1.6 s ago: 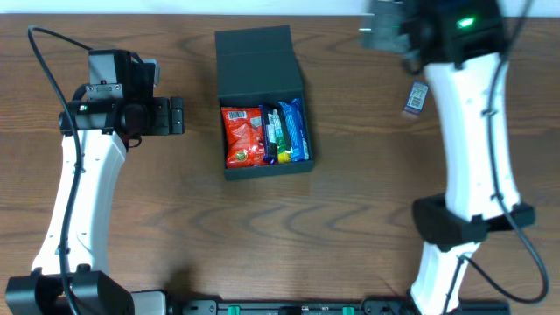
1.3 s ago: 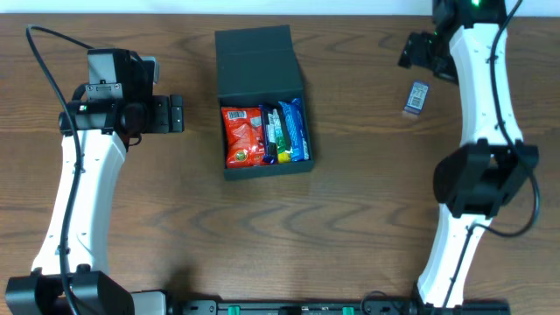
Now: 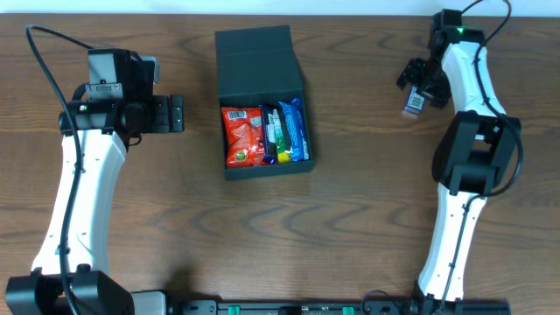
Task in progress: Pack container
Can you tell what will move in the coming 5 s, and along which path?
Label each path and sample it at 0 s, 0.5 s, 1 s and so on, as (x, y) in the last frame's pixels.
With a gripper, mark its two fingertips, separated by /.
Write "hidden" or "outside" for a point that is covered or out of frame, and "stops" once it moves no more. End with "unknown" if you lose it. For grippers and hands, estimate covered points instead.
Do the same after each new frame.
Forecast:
small dark blue packet with barcode: (417, 97) (415, 98) (414, 100) (355, 112) (281, 127) (252, 144) (249, 144) (250, 148) stops
robot's left gripper: (135, 109)/(179, 110) (136, 109)/(179, 110) (138, 109)/(181, 110) (138, 108)/(181, 109) (138, 108)/(181, 109) (138, 110)/(181, 110) (138, 110)/(181, 110) (138, 110)/(181, 110) (138, 110)/(181, 110) (167, 89)/(181, 90) (191, 82)/(192, 82)
robot's right gripper: (404, 89)/(428, 103) (407, 92)/(422, 101) (407, 96)/(419, 103) (350, 56)/(366, 59) (260, 120)/(276, 118) (237, 148)/(252, 145) (238, 139)/(253, 137) (238, 146)/(260, 142) (227, 104)/(265, 101) (318, 51)/(318, 51) (354, 65)/(354, 65)

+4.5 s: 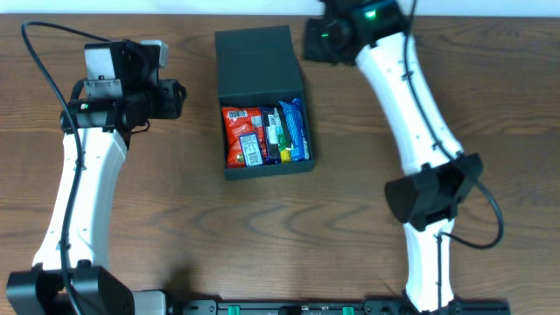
dark green box with hinged lid: (263, 103) (263, 103) (263, 103) (262, 103) (262, 102) (262, 100) (262, 95) (262, 87) (263, 90) (264, 101) (267, 133)
robot's left gripper: (167, 89)/(181, 90) (191, 82)/(192, 82) (209, 70)/(209, 70) (213, 80)/(213, 79) (213, 80)/(213, 79) (215, 75)/(215, 75) (218, 68)/(219, 67) (220, 54)/(221, 54) (217, 43)/(218, 43) (212, 51)/(213, 51) (209, 52)/(210, 52)
robot's right gripper: (318, 51)/(318, 51) (354, 65)/(354, 65) (324, 79)/(324, 79) (308, 72)/(308, 72) (298, 77)/(298, 77) (289, 73)/(289, 73) (290, 66)/(290, 66) (293, 58)/(293, 58) (294, 38)/(294, 38) (296, 48)/(296, 48) (297, 58)/(297, 58)

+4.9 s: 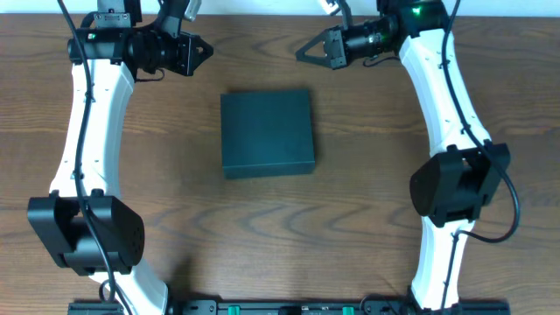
robot's left gripper: (209, 49)/(209, 49) (206, 43)/(207, 43) (150, 28)/(151, 29) (93, 61)/(141, 77) (113, 69)/(171, 90) (128, 112)/(178, 127) (105, 166)/(157, 161) (107, 210)/(153, 196) (120, 210)/(162, 197) (120, 203)/(162, 191) (120, 203)/(162, 191)
robot's right gripper: (297, 56)/(297, 56) (295, 46)/(295, 46) (341, 45)/(341, 45) (376, 91)/(406, 64) (374, 95)/(414, 61) stops

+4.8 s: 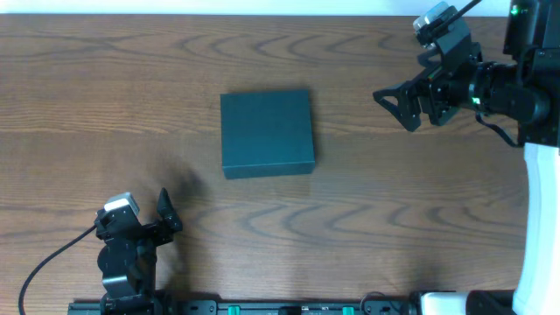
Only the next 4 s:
robot's right gripper: (375, 95)/(415, 61) (375, 95)/(415, 61) (372, 114)/(410, 87) (370, 197)/(409, 166) (366, 225)/(407, 198) (360, 233)/(399, 208) (357, 235)/(394, 213) stops

